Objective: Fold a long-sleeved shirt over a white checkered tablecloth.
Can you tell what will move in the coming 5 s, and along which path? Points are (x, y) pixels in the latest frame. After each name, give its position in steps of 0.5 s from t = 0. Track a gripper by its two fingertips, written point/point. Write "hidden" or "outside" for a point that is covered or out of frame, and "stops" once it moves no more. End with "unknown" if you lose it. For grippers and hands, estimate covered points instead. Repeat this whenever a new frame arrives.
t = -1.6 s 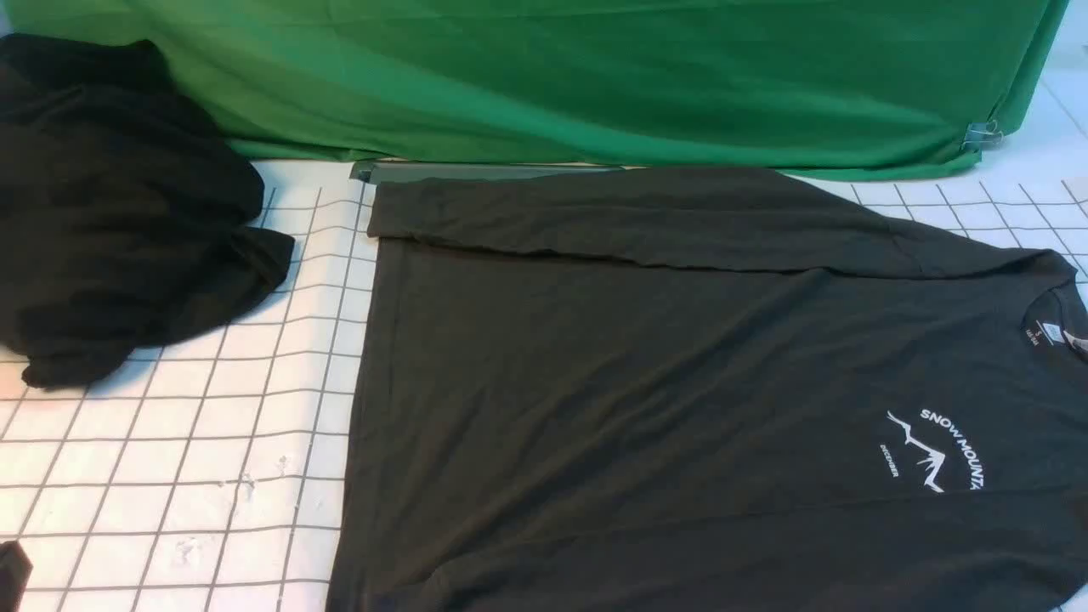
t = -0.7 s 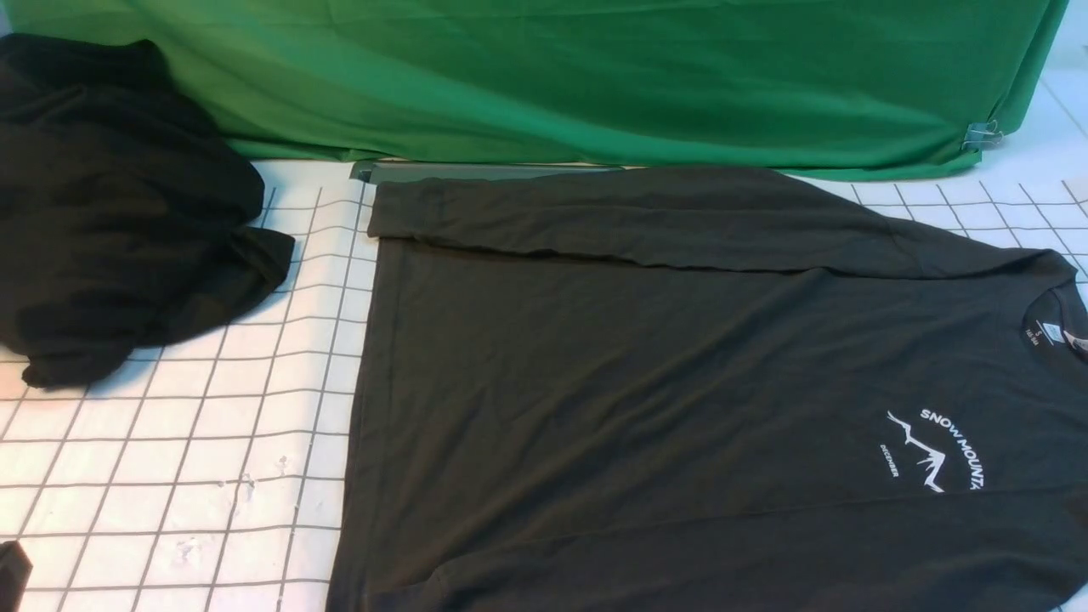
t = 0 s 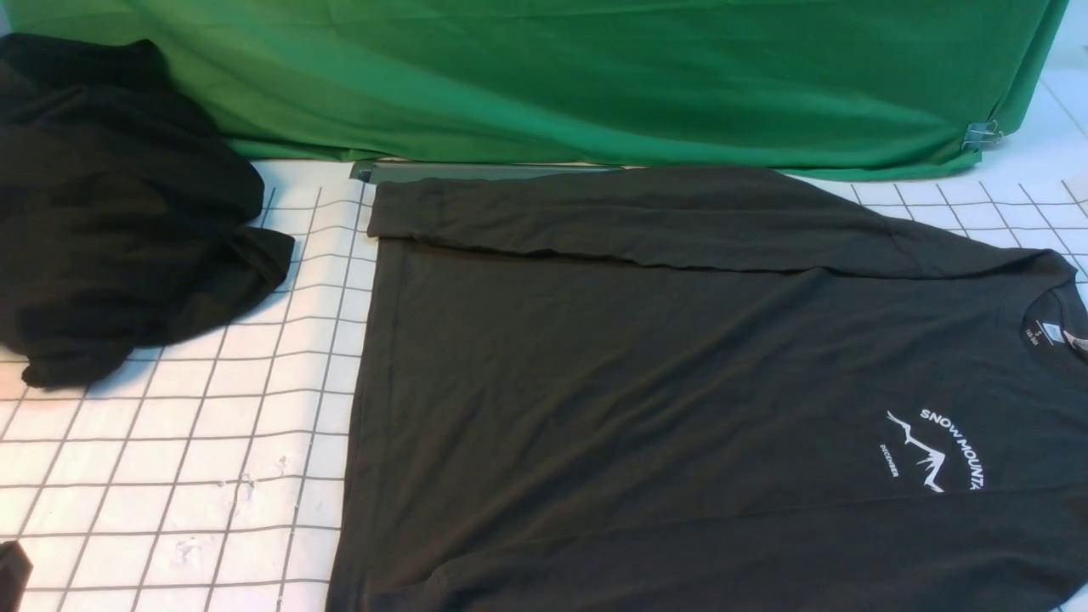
dark long-sleeved shirt: (707, 418) (707, 418) (707, 418) (707, 418) (707, 418) (707, 418) (707, 418) (708, 418) (709, 417) (706, 413) (690, 402)
robot's left gripper: (1, 559)/(3, 559) (68, 540)/(68, 539) (78, 537)/(78, 536) (44, 322)/(45, 321) outside (336, 578)/(391, 570) outside/(416, 605) outside (393, 585)/(396, 585) (415, 504)/(418, 504) (370, 292)/(373, 291)
robot's right gripper: outside outside outside outside outside (1073, 586)/(1081, 584) (1068, 566)/(1079, 564) stops

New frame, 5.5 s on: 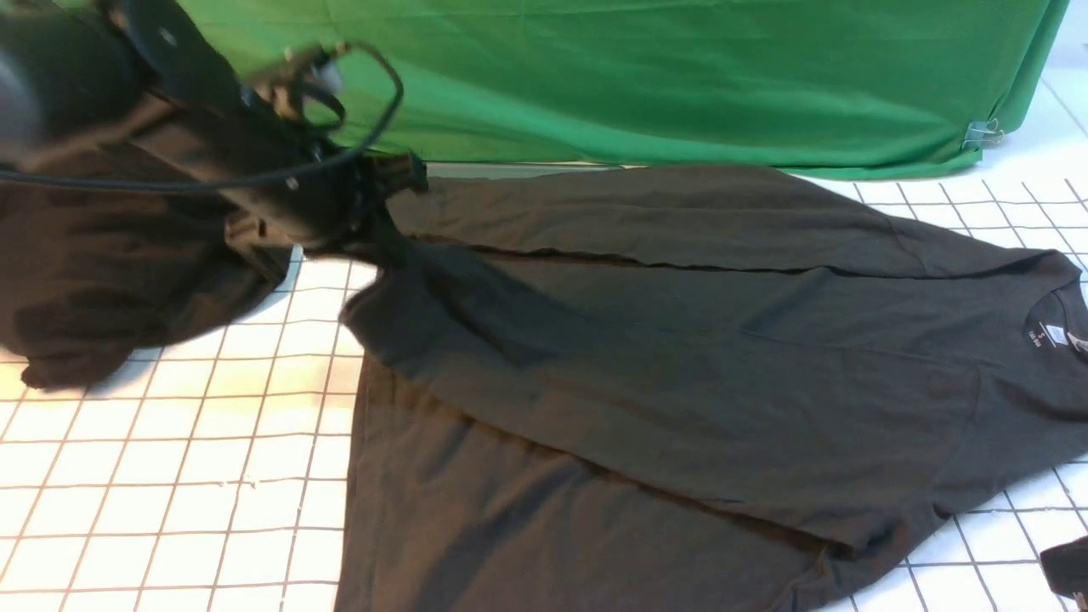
robot's left gripper: (397, 245)/(399, 244) (379, 227)/(408, 217) (379, 237)/(411, 202) (385, 238)/(407, 212) (393, 195)/(395, 193) (383, 113)/(386, 111) (377, 385)/(381, 383) (335, 463)/(366, 455) outside outside outside
robot's right gripper: (1059, 566)/(1086, 561) (1057, 557)/(1086, 554) (1054, 540)/(1086, 540) (1052, 518)/(1085, 518) (1051, 501)/(1086, 500) (1052, 498)/(1085, 498) (1069, 489)/(1071, 489) (1069, 492)/(1071, 492) (1067, 501)/(1073, 501) (1066, 496)/(1074, 496) (1061, 528)/(1082, 527)

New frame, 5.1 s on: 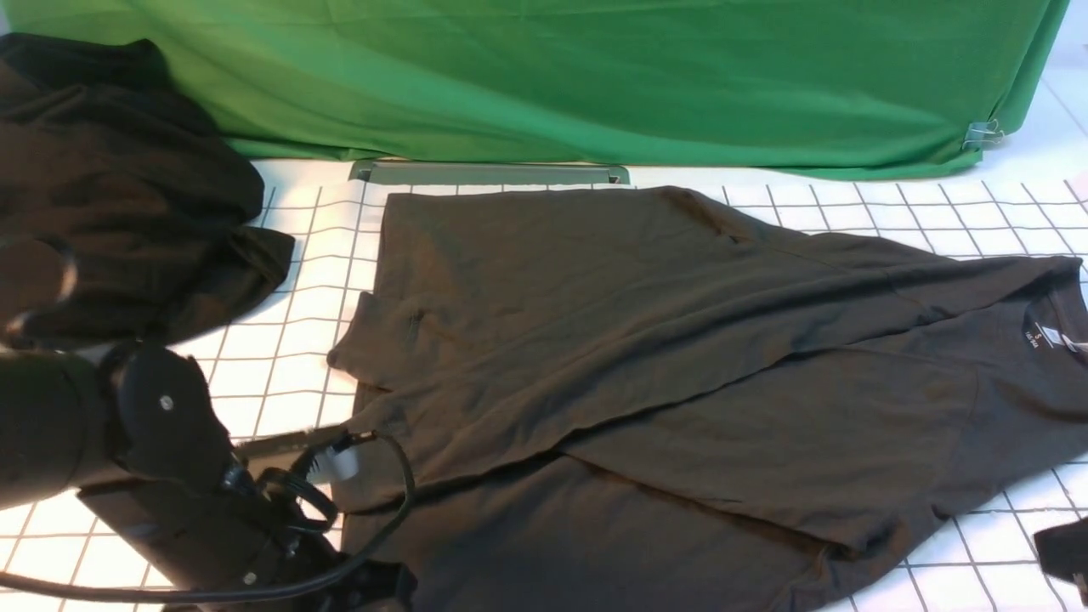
dark long-sleeved shirt: (666, 400) (666, 400) (666, 400) (666, 400) (675, 385) (678, 349) (677, 308) (666, 284) stops
robot's left gripper: outside outside outside outside (355, 570)/(359, 570) (404, 355)/(408, 355) (358, 205)/(361, 203) (367, 195)/(370, 193) (350, 227)/(366, 216) (322, 136)/(356, 119) (364, 212)/(365, 212)
robot's right gripper: (1053, 544)/outside outside/(936, 591) (824, 601)/(856, 532) (823, 578)/(833, 549) (862, 514)/(864, 511) (864, 340)/(866, 338) (794, 217)/(796, 215) (747, 185)/(750, 184) (739, 215)/(774, 199) (875, 118)/(878, 116) outside

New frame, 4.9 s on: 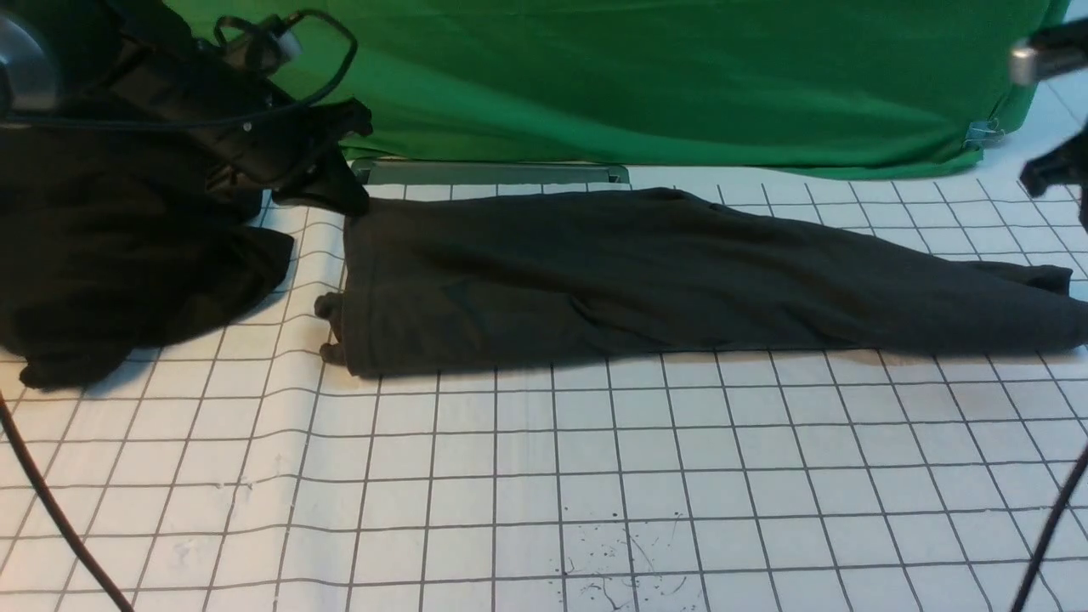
dark long-sleeved shirt: (663, 284) (663, 284) (667, 282) (671, 281) (673, 280) (673, 280) (675, 282) (734, 287) (759, 288) (750, 278) (681, 284)
robot's left gripper: (362, 203)/(363, 202) (364, 213)/(365, 212) (363, 209)/(364, 209) (366, 204)/(367, 203) (366, 202)/(367, 201) (366, 198)/(366, 198) (366, 197)/(367, 196) (408, 221)/(408, 220) (496, 301)/(497, 301) (485, 349)/(486, 349) (420, 167)/(421, 166)
robot's right gripper: outside (1068, 293)/outside (1066, 322)/(1069, 322) outside (1073, 277)/outside (1072, 258)/outside (1049, 318)/(1083, 328) outside outside (987, 99)/(990, 100) (634, 108)/(641, 109)

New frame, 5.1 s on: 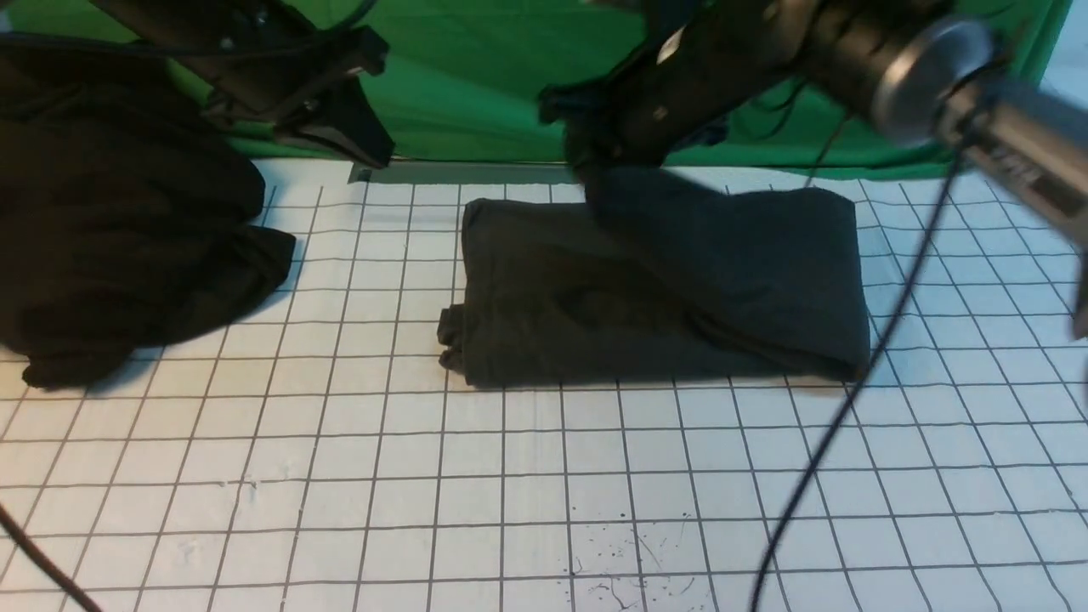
dark long-sleeved shirt: (663, 286) (660, 294) (660, 294) (660, 294) (661, 294) (664, 294) (727, 353) (746, 377) stops
robot's left gripper: (383, 155)/(384, 154) (358, 229)/(359, 229) (399, 310)/(406, 308) (428, 380)/(484, 372) (474, 371)/(505, 363) (490, 350)/(492, 349) (471, 413)/(473, 412) (469, 411)/(476, 410) (518, 376)/(568, 375) (558, 433)/(571, 432) (510, 420)/(511, 420)
robot's right gripper: (568, 152)/(583, 155) (536, 235)/(582, 237) (751, 159)/(820, 151) (809, 376)/(883, 359) (815, 384)/(885, 368) (854, 367)/(859, 366) (936, 464)/(939, 463) (955, 511)/(958, 510) (950, 507)/(957, 506) stops

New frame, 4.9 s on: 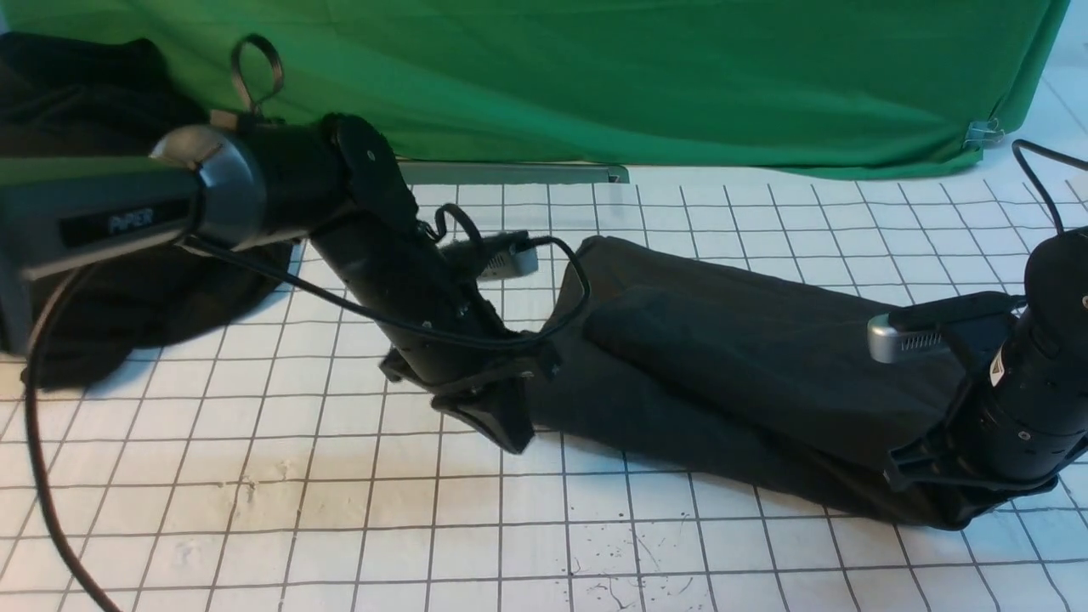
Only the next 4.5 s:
dark long-sleeved shirt: (750, 384) (750, 384) (750, 384) (740, 397) (719, 421) (710, 429) (707, 433) stops
robot's left gripper: (527, 447)/(527, 447) (503, 403)/(537, 405) (528, 401)/(578, 402) (550, 434)/(557, 434) (515, 497)/(522, 497) (496, 508)/(531, 509) (465, 329)/(519, 341) (455, 296)/(458, 297) (458, 293)/(459, 293) (465, 271)/(466, 271)
robot's right gripper: (946, 506)/(959, 504) (944, 504)/(959, 502) (937, 506)/(955, 503) (940, 511)/(958, 509) (941, 516)/(959, 514) (912, 503)/(978, 496) (974, 397)/(1008, 388) outside outside outside

